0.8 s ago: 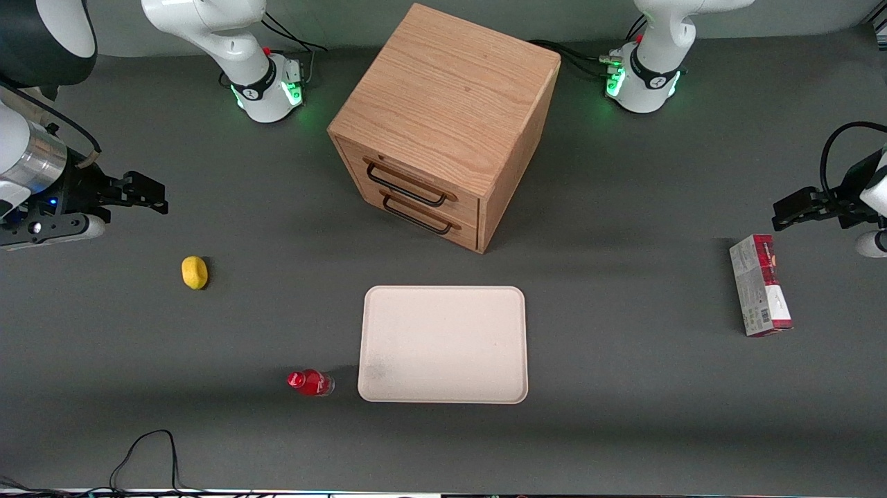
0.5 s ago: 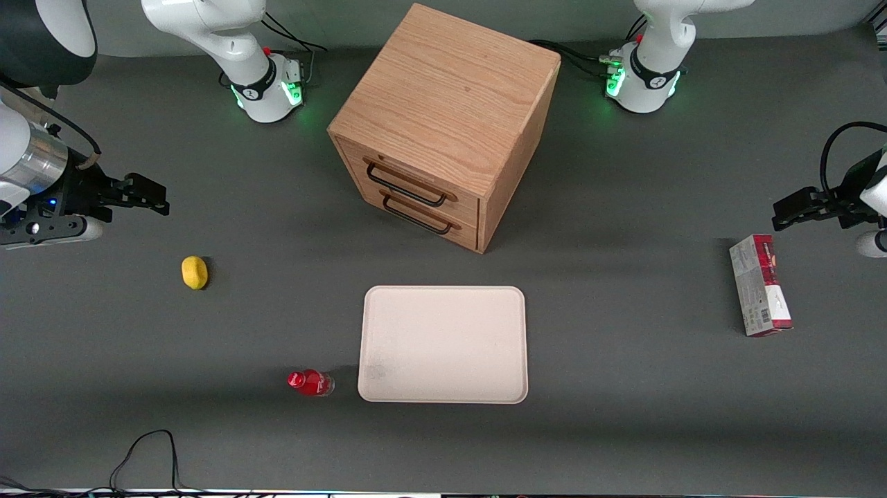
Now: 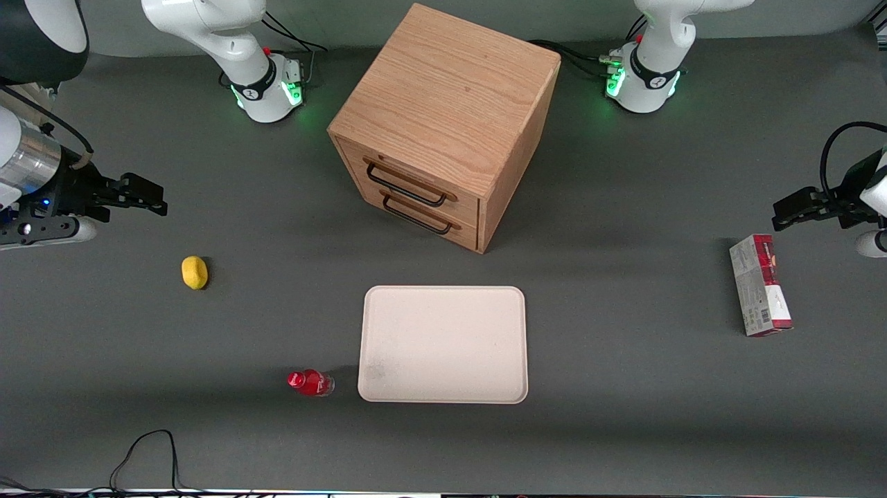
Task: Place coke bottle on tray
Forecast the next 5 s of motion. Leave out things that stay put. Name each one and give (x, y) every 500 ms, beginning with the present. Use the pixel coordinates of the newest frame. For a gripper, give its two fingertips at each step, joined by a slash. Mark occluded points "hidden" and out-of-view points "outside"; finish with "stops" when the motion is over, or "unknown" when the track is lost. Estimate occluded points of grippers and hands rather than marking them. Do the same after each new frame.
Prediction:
red coke bottle: (310, 382) (310, 382) (310, 382) (310, 382) (310, 382) (310, 382) (310, 382) (310, 382) (309, 379) (299, 362) (293, 346)
gripper: (112, 217)/(164, 211) (112, 221)/(165, 215) (136, 246)/(189, 240) (204, 264)/(255, 261) (220, 310)/(268, 312) (258, 360)/(304, 362) (266, 379)/(310, 380) (272, 380)/(315, 381) (281, 381)/(311, 382) (290, 380)/(305, 381) (254, 334)/(270, 336)

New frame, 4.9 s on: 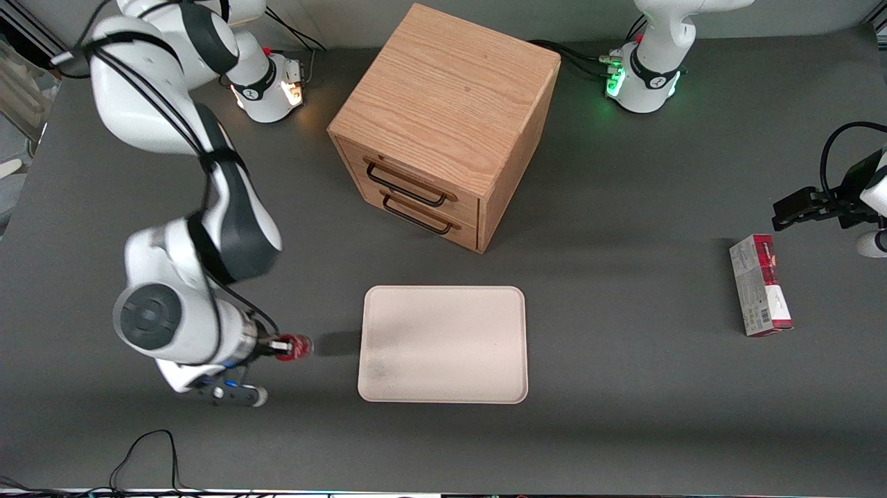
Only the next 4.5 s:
red coke bottle: (291, 347) (306, 342) (321, 336) (358, 354) (366, 367) stops
gripper: (264, 345)/(279, 347) (205, 275)/(223, 277) (247, 306)/(263, 310) (333, 348)/(347, 354) (344, 360)/(357, 365) (349, 360)/(362, 365) (336, 357)/(371, 371) (286, 333)/(330, 343) (173, 274)/(221, 272) (137, 227)/(188, 220)

